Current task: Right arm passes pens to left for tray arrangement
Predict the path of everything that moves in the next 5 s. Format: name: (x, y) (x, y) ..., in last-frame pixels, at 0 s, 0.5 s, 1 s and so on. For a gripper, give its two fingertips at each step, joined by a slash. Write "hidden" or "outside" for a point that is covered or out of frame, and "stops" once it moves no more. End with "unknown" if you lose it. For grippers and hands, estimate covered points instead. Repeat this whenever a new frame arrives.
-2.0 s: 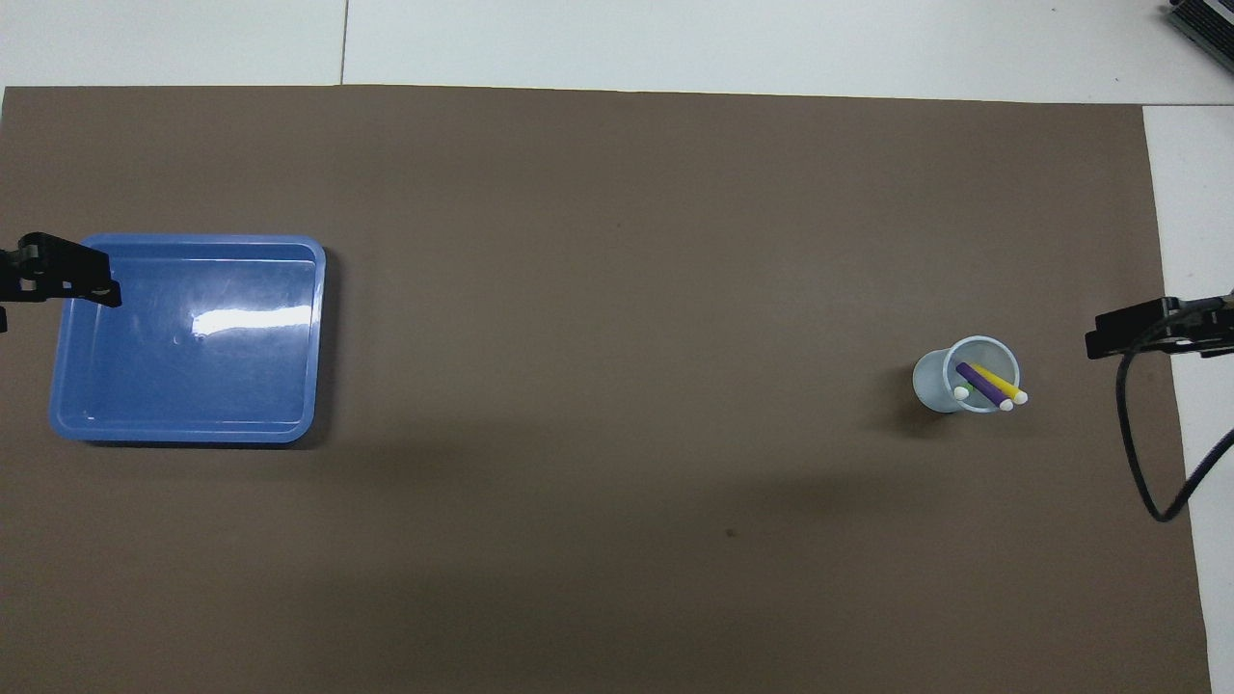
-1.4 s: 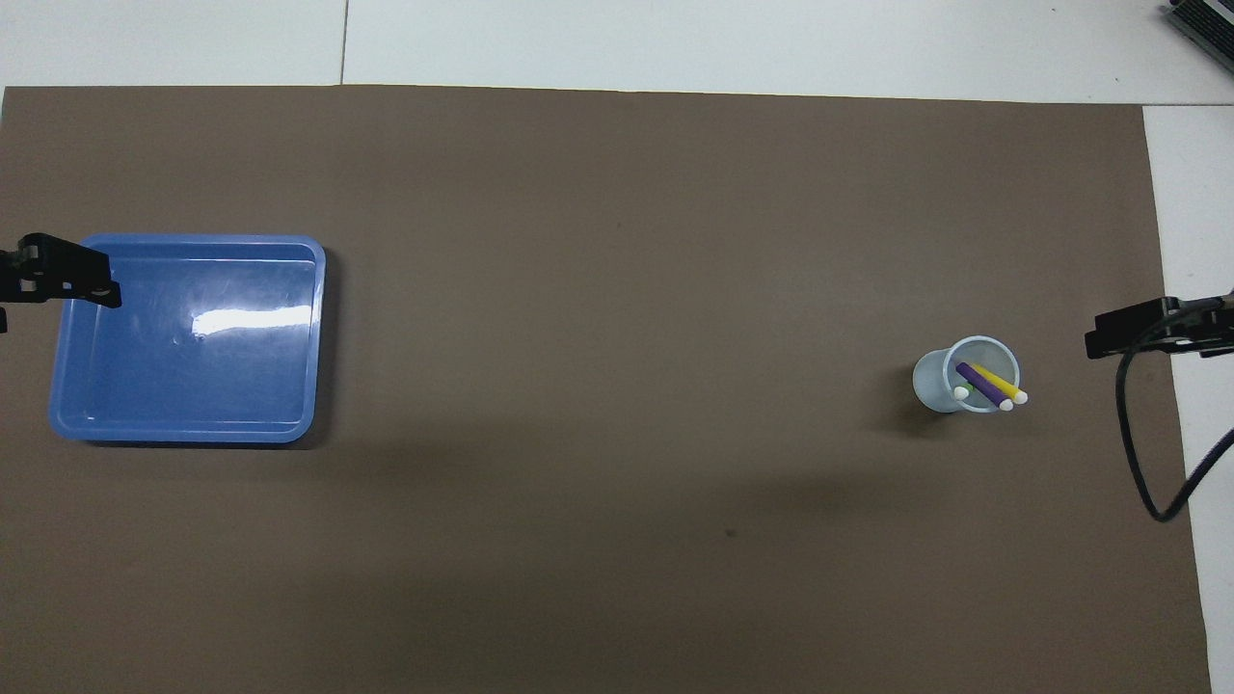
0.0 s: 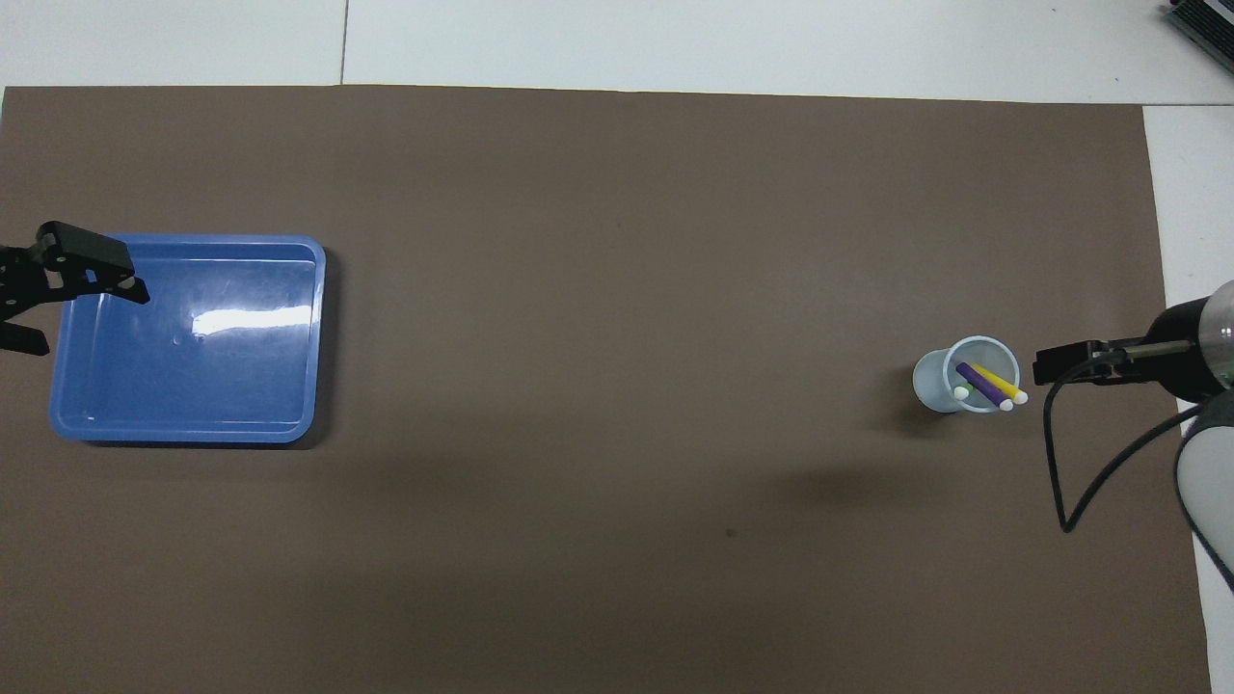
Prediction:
robot's left gripper: (133, 291)/(38, 340) (128, 297)/(36, 357) (152, 301)/(69, 374) (180, 323)/(102, 400) (202, 331)/(130, 412) (267, 327)/(203, 412) (289, 339)/(229, 423) (313, 352)/(255, 434) (314, 355)/(257, 437) (316, 355)/(259, 437) (326, 358)/(267, 439)
robot's right gripper: (1138, 370)/(1042, 373) (1093, 368)/(1005, 372) (1047, 367)/(964, 372) (1009, 358)/(931, 362) (995, 373)/(920, 377) (1005, 382)/(930, 387) (1000, 384)/(927, 389) (990, 385)/(934, 388) (980, 386)/(941, 388) (979, 384)/(958, 385) (981, 384)/(967, 385)

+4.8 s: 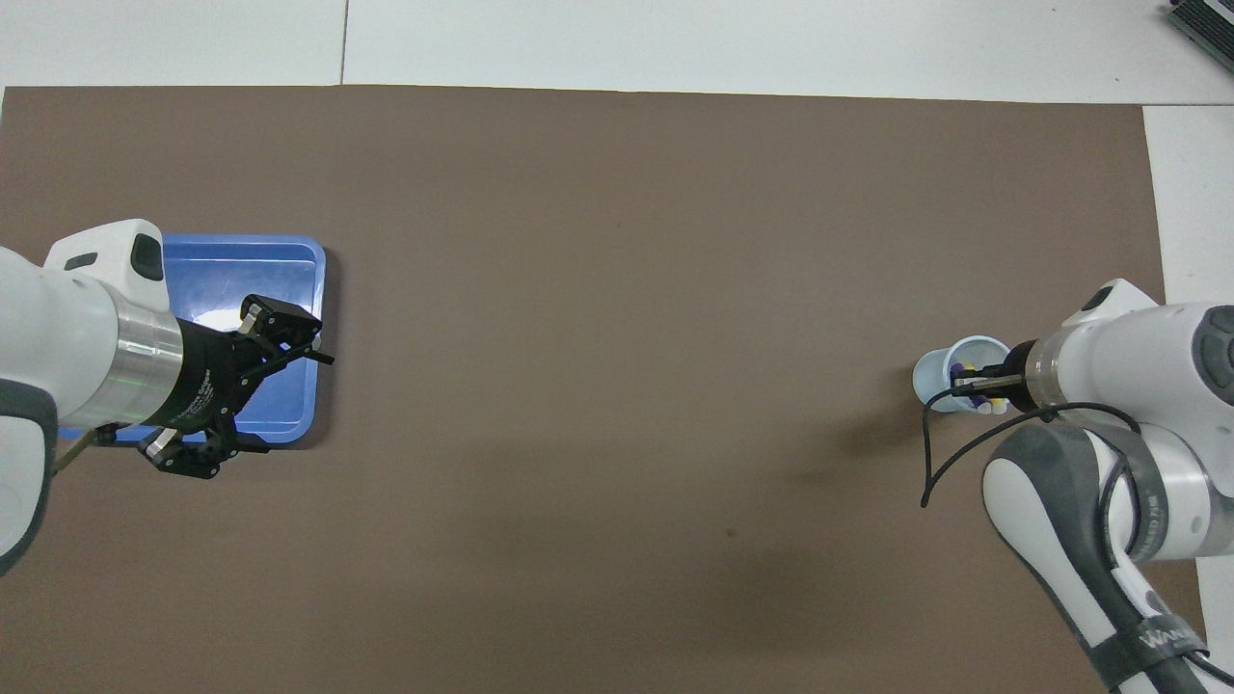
green pen: (956, 389) (959, 390) (975, 393) (1014, 393) (977, 396) (941, 399) (855, 397) (750, 387) (650, 389) (613, 400) (607, 405)
robot's left gripper: (320, 356)/(262, 438) (328, 359)/(269, 440) (328, 360)/(270, 441) (330, 361)/(272, 442) (331, 366)/(273, 446) (344, 367)/(288, 448) (352, 360)/(306, 449) (404, 347)/(389, 447) (520, 368)/(528, 471) (580, 355)/(609, 457) (593, 362)/(618, 449)
robot's right gripper: (981, 382)/(966, 383) (985, 388)/(970, 389) (1006, 384)/(990, 384) (1059, 381)/(1041, 382) (1087, 391)/(1068, 391) (999, 391)/(983, 390) (909, 392)/(895, 390) (798, 385)/(785, 383) (700, 391)/(686, 388) (668, 403)/(654, 400) (665, 405)/(651, 402)

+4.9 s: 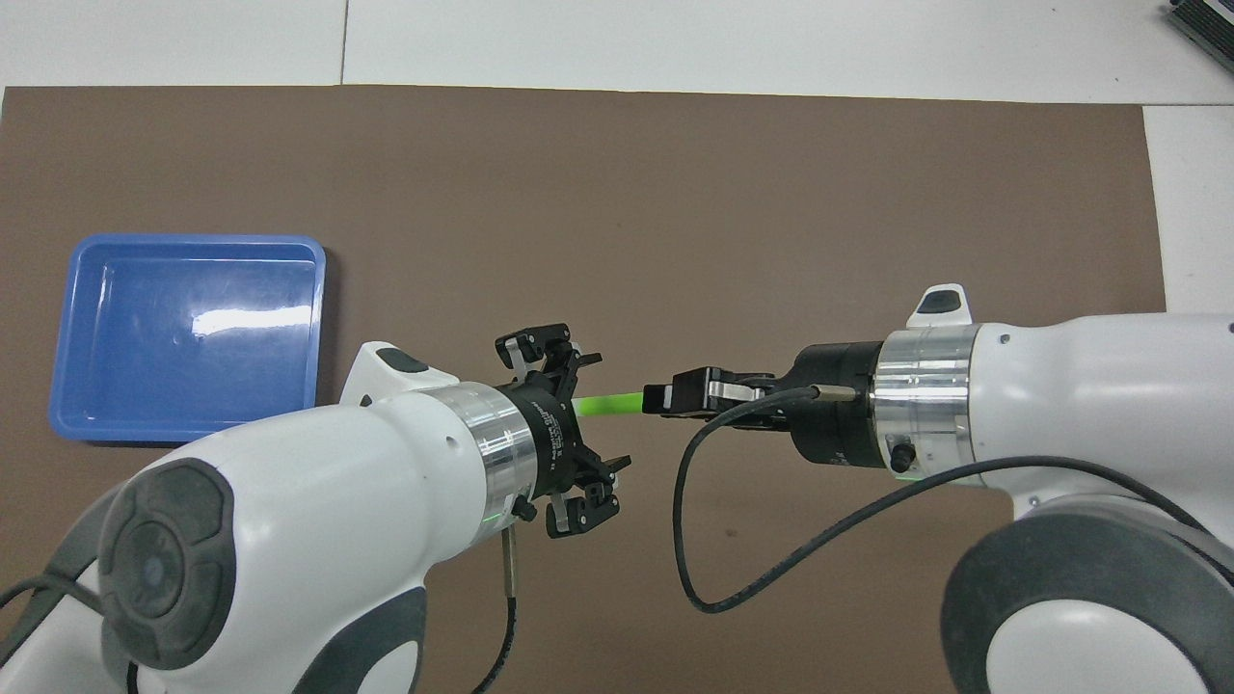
green pen: (607, 405) (607, 405) (607, 405) (607, 407) (607, 408) (609, 410) (621, 418) (547, 408) (375, 384) (227, 368) (166, 345)
robot's left gripper: (590, 359)/(618, 454) (599, 368)/(620, 437) (605, 377)/(620, 433) (608, 390)/(614, 413) (609, 394)/(614, 413) (610, 394)/(614, 414) (623, 405)/(627, 425) (570, 393)/(568, 412) (378, 364)/(369, 380) (194, 356)/(181, 366) (182, 335)/(167, 337)
robot's right gripper: (665, 405)/(651, 402) (665, 405)/(651, 402) (663, 406)/(649, 403) (662, 406)/(648, 403) (663, 406)/(649, 403) (663, 407)/(649, 404) (682, 411)/(637, 400) (705, 413)/(636, 397) (797, 390)/(717, 388) (902, 373)/(816, 380) (970, 376)/(883, 392)

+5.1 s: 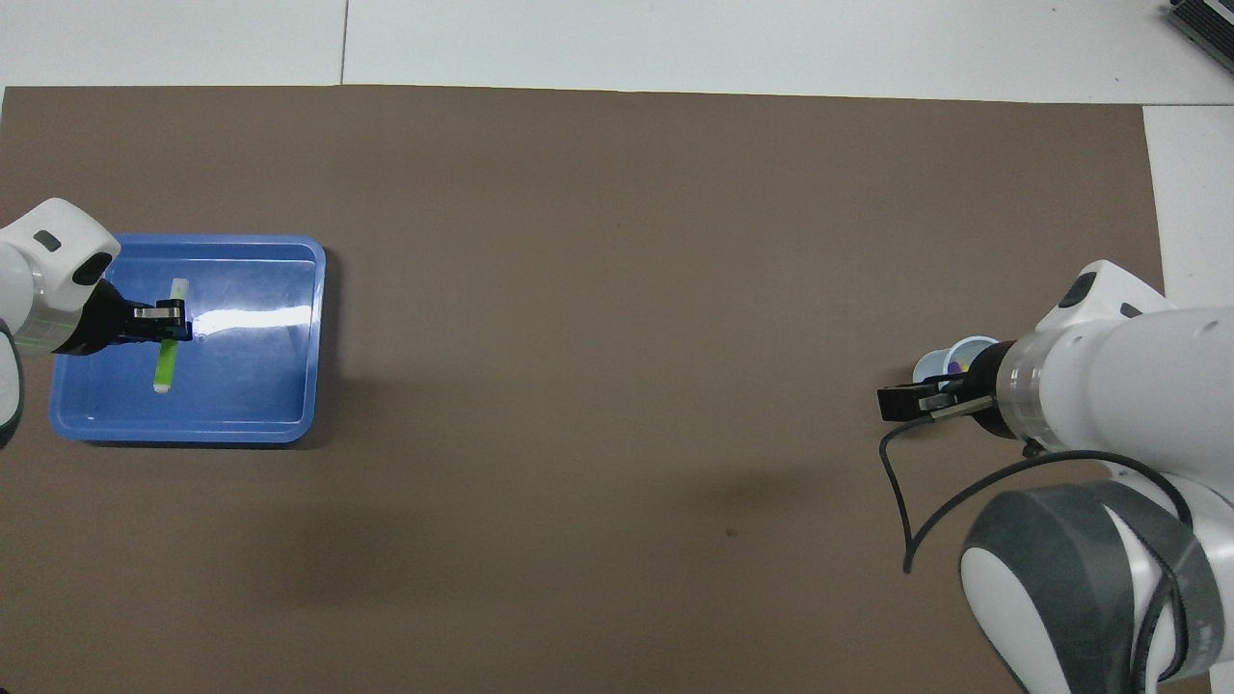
green pen: (170, 337) (122, 334) (118, 330) (114, 336) (124, 337) (125, 337) (125, 337) (125, 337) hidden hidden (125, 337)
robot's left gripper: (181, 329)/(167, 331) (132, 325)/(118, 327) (125, 324)/(112, 325) (118, 330)/(104, 330) (134, 330)/(88, 330) (125, 325)/(65, 326) (194, 324)/(117, 338) (290, 322)/(217, 367) (409, 353)/(344, 421) (487, 391)/(425, 463) (512, 392)/(463, 474)
robot's right gripper: (981, 379)/(893, 396) (1019, 400)/(933, 419) (1039, 397)/(956, 418) (1021, 404)/(941, 423) (1019, 398)/(943, 417) (1004, 395)/(937, 411) (989, 398)/(946, 408) (987, 401)/(956, 408) (994, 400)/(972, 406) stops

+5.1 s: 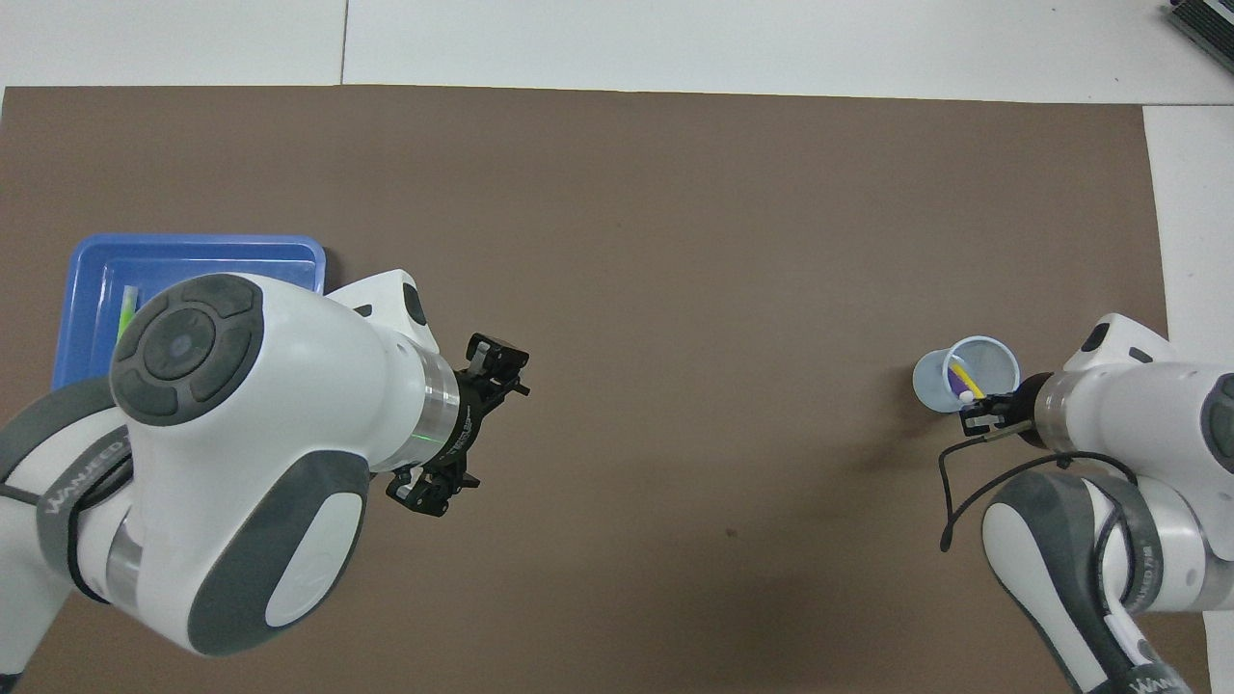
yellow pen: (970, 382) (975, 382) (996, 382) (1012, 388) (999, 400) (907, 404) (839, 410) (796, 417) (754, 424) (747, 428) (742, 436)
robot's left gripper: (516, 388)/(470, 473) (527, 379)/(492, 466) (527, 376)/(493, 463) (533, 373)/(499, 461) (538, 361)/(509, 450) (553, 353)/(531, 444) (586, 347)/(566, 438) (673, 377)/(656, 472) (750, 402)/(752, 503) (756, 408)/(757, 484) (756, 420)/(755, 462)
robot's right gripper: (991, 402)/(977, 405) (1001, 399)/(987, 403) (1025, 398)/(1010, 401) (1054, 404)/(1038, 408) (1049, 419)/(1033, 423) (954, 423)/(940, 427) (884, 429)/(872, 435) (833, 441)/(822, 449) (805, 441)/(795, 450) stops

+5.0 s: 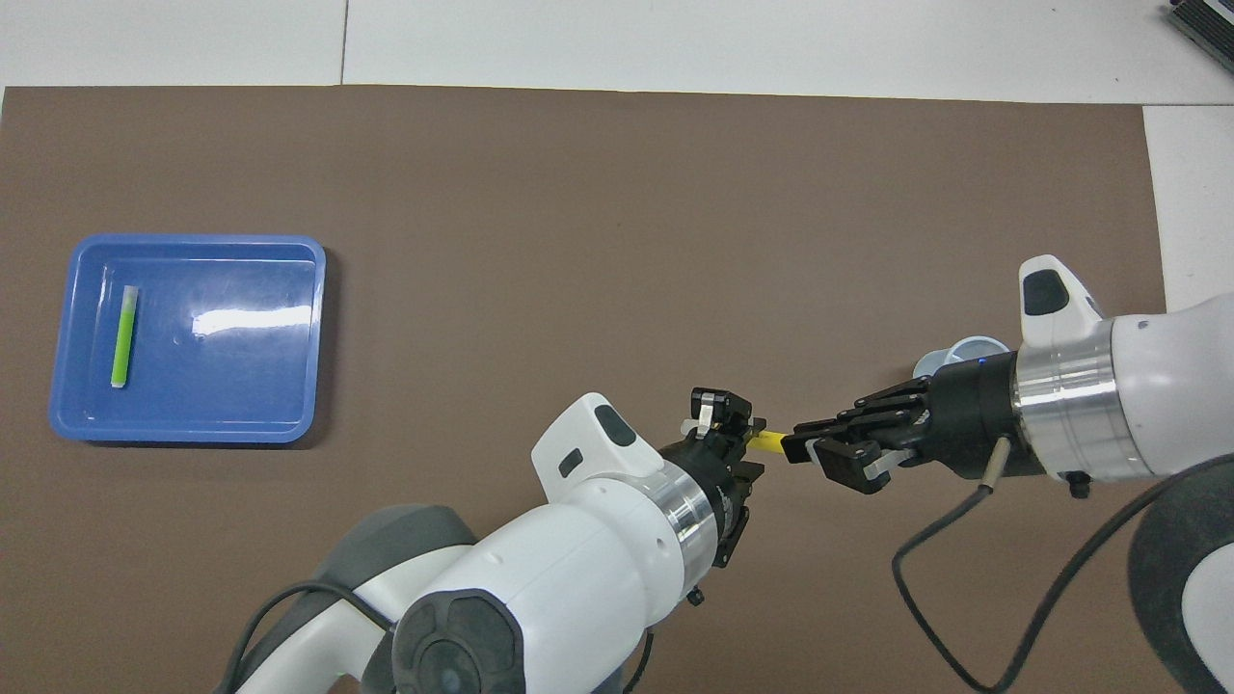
yellow pen: (742, 436) (740, 434) (738, 434) (716, 432) (579, 392) (404, 359) (257, 346) (177, 327) stops
robot's left gripper: (755, 420)/(755, 462) (754, 419)/(753, 439) (754, 418)/(752, 438) (744, 428)/(741, 446) (601, 381)/(594, 397) (414, 350)/(403, 363) (267, 347)/(253, 355) (181, 332)/(166, 332) (194, 324)/(180, 324) (174, 327)/(160, 327) (183, 329)/(168, 329)
robot's right gripper: (800, 440)/(790, 449) (799, 443)/(789, 453) (799, 443)/(788, 454) (822, 427)/(776, 468) (868, 412)/(809, 460) (944, 387)/(875, 435) (1009, 378)/(933, 415) (1031, 381)/(952, 411) (1046, 390)/(967, 413) (1042, 397)/(965, 417) (1035, 404)/(960, 423)

